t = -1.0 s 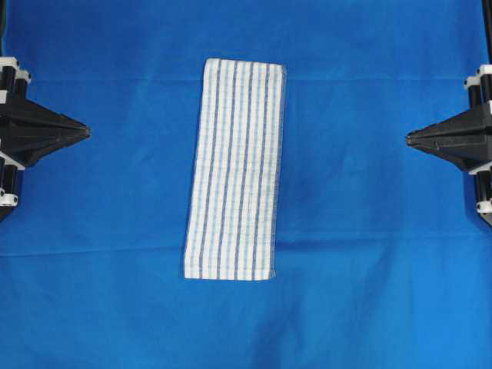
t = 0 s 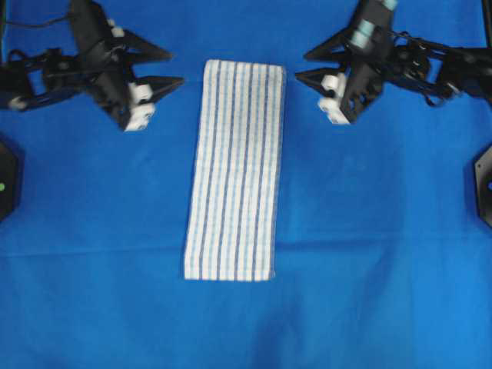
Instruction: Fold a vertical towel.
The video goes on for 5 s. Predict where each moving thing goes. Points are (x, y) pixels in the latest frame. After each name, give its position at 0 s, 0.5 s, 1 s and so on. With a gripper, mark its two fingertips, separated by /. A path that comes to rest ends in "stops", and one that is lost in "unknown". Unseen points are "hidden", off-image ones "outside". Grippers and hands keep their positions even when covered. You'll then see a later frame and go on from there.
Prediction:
blue-striped white towel: (236, 171) (237, 169) (237, 168) (238, 167) (238, 142) (239, 138) (239, 159) (238, 176) (238, 185) stops
robot's left gripper: (172, 51)/(187, 83) (198, 44)/(219, 80) (208, 52)/(218, 68) (214, 60)/(217, 66) (211, 35)/(215, 41) (206, 22)/(210, 29) (203, 62)/(206, 70) (204, 146)/(205, 154) (201, 195)/(200, 203) (201, 208)/(200, 216) (203, 210)/(202, 218)
robot's right gripper: (292, 83)/(310, 47) (274, 84)/(293, 50) (273, 79)/(289, 53) (275, 73)/(283, 60) (276, 49)/(285, 36) (278, 30)/(287, 16) (280, 68)/(287, 52) (283, 144)/(287, 127) (280, 195)/(282, 177) (278, 208)/(280, 191) (276, 214)/(280, 188)

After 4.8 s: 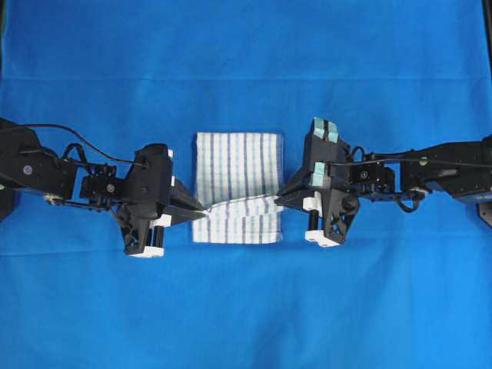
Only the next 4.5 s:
robot's left gripper: (202, 210)/(201, 218) (204, 194)/(200, 237) (196, 187)/(190, 235) (156, 160)/(145, 218) (70, 124)/(60, 185) (61, 125)/(56, 178) stops
robot's right gripper: (278, 208)/(280, 191) (275, 227)/(279, 184) (280, 252)/(278, 202) (319, 218)/(313, 159) (412, 179)/(406, 117) (416, 170)/(417, 119) stops

